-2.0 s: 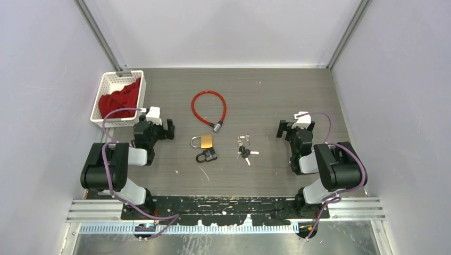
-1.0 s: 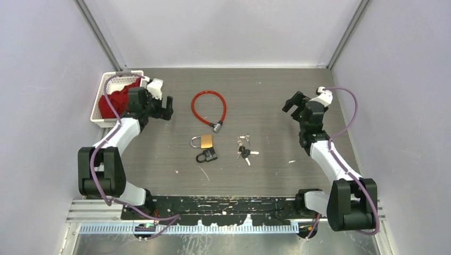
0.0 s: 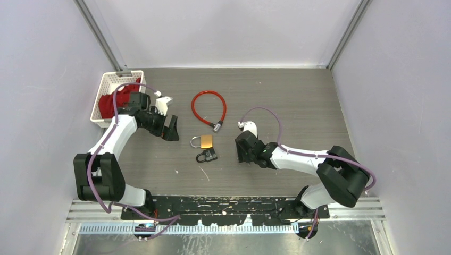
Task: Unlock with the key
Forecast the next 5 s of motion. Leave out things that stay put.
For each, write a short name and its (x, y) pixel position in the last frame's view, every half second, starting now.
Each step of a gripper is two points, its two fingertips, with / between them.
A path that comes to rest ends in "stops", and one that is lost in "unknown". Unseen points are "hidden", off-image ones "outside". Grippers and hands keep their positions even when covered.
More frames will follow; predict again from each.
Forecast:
black-headed key bunch: hidden hidden hidden hidden (225, 159) (212, 161) (201, 155) (195, 151) (193, 149) (193, 148) (195, 152)
robot's left gripper: (164, 132)/(178, 138) (165, 134)/(179, 140) (166, 133)/(179, 140) (172, 135)/(184, 143) (190, 147)/(195, 158) (200, 155)/(199, 169) (196, 150)/(193, 171) (188, 141)/(191, 164) (196, 137)/(198, 150) (198, 143)/(199, 154) (195, 142)/(195, 143)
robot's right gripper: (241, 155)/(250, 153) (239, 149)/(246, 147) (243, 151)/(245, 150) (239, 153)/(239, 153) (225, 158)/(225, 157) (213, 159)/(213, 159) (202, 151)/(202, 151) (197, 146)/(197, 146) stops

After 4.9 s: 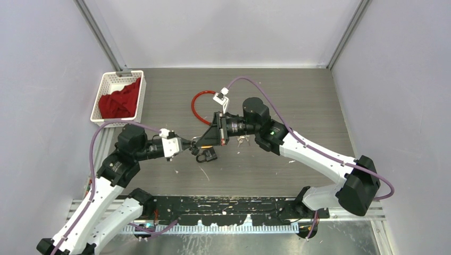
black-headed key bunch: (194, 149) (204, 170) (210, 172) hidden hidden hidden hidden (208, 175) (214, 176) (203, 175) (202, 174)
robot's left gripper: (196, 142)/(196, 144) (191, 133)/(192, 134) (191, 136)/(193, 146) (181, 139)/(185, 152) (177, 143)/(182, 155) (178, 144)/(182, 157) (178, 146)/(182, 158) (179, 145)/(183, 158) (183, 148)/(185, 162) (191, 150)/(190, 165) (191, 162)/(190, 170)
robot's right gripper: (196, 144)/(196, 144) (198, 146)/(199, 146) (204, 144)/(215, 142) (208, 179)/(222, 170) (202, 172)/(214, 168) (205, 172)/(215, 170) (204, 168)/(209, 167) (208, 168)/(208, 168) (214, 168)/(214, 168) (198, 165)/(198, 165) (194, 165)/(194, 165)

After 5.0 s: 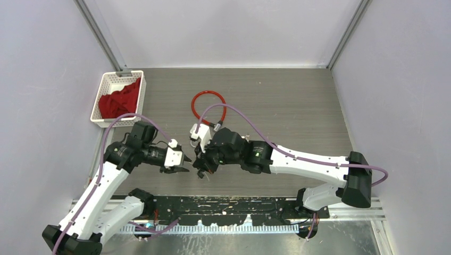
black-headed key bunch: (202, 174) (200, 175) (186, 173) (173, 164) (197, 153) (211, 156) (214, 151) (216, 151) (218, 154) (221, 148) (216, 152)
robot's left gripper: (191, 162)/(190, 170) (192, 164)/(190, 172) (190, 169)/(190, 170) (190, 165)/(190, 166) (186, 143)/(185, 144) (203, 149)/(203, 149) (210, 142)/(209, 143) (209, 142)/(209, 142) (209, 139)/(207, 142) (201, 144)/(193, 155) (204, 143)/(201, 149)
robot's right gripper: (194, 165)/(194, 165) (191, 167)/(191, 167) (192, 169)/(192, 169) (199, 163)/(207, 145) (204, 148)/(215, 135) (214, 150)/(222, 138) (217, 149)/(220, 145) (216, 146)/(216, 146) (217, 146)/(217, 146) (220, 141)/(221, 140) (214, 145)/(214, 145)

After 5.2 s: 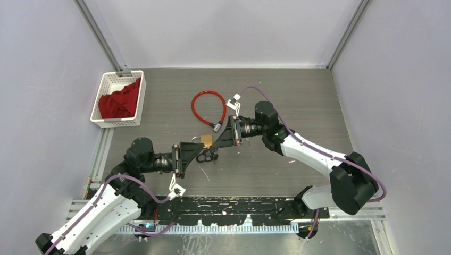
black-headed key bunch: (214, 154) (213, 156) (211, 160) (207, 161) (207, 161) (205, 166) (205, 170) (207, 172) (208, 172) stops
robot's left gripper: (205, 145)/(203, 148) (206, 148)/(204, 151) (204, 146)/(204, 147) (202, 151)/(201, 153) (201, 152)/(201, 153) (194, 156)/(193, 157) (200, 169)/(200, 169) (201, 170)/(201, 170) (201, 166)/(202, 174) (197, 160)/(197, 176) (203, 163)/(203, 168)
robot's right gripper: (212, 147)/(212, 147) (211, 147)/(211, 147) (209, 151)/(209, 151) (206, 152)/(206, 152) (205, 152)/(205, 153) (215, 146)/(220, 133) (209, 166)/(211, 152) (206, 172)/(206, 164) (206, 167)/(206, 167) (212, 168)/(212, 167) (209, 170)/(209, 170)

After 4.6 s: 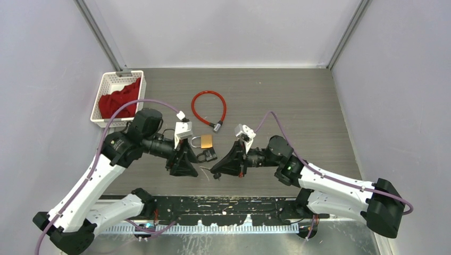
black-headed key bunch: (214, 173) (210, 173) (209, 174) (208, 174) (207, 175) (230, 154) (242, 159) (252, 163) stops
robot's left gripper: (198, 162)/(199, 173) (203, 163)/(203, 168) (202, 163)/(203, 169) (202, 168)/(202, 169) (201, 167)/(202, 171) (198, 149)/(205, 165) (204, 149)/(210, 164) (205, 148)/(212, 162) (207, 158)/(212, 169) (206, 156)/(212, 170) (207, 157)/(210, 166)
robot's right gripper: (212, 169)/(212, 168) (208, 170)/(208, 169) (205, 168)/(205, 168) (205, 170)/(205, 165) (204, 169)/(204, 169) (231, 152)/(231, 151) (248, 163)/(248, 163) (250, 157)/(250, 157) stops

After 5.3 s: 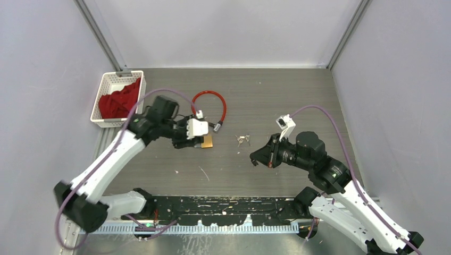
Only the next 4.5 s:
robot's left gripper: (195, 133)/(195, 144) (197, 145)/(196, 157) (203, 152)/(198, 165) (197, 170)/(198, 177) (195, 167)/(199, 174) (190, 170)/(194, 178) (194, 164)/(198, 172) (192, 149)/(197, 169) (180, 161)/(171, 181) (189, 163)/(181, 173)

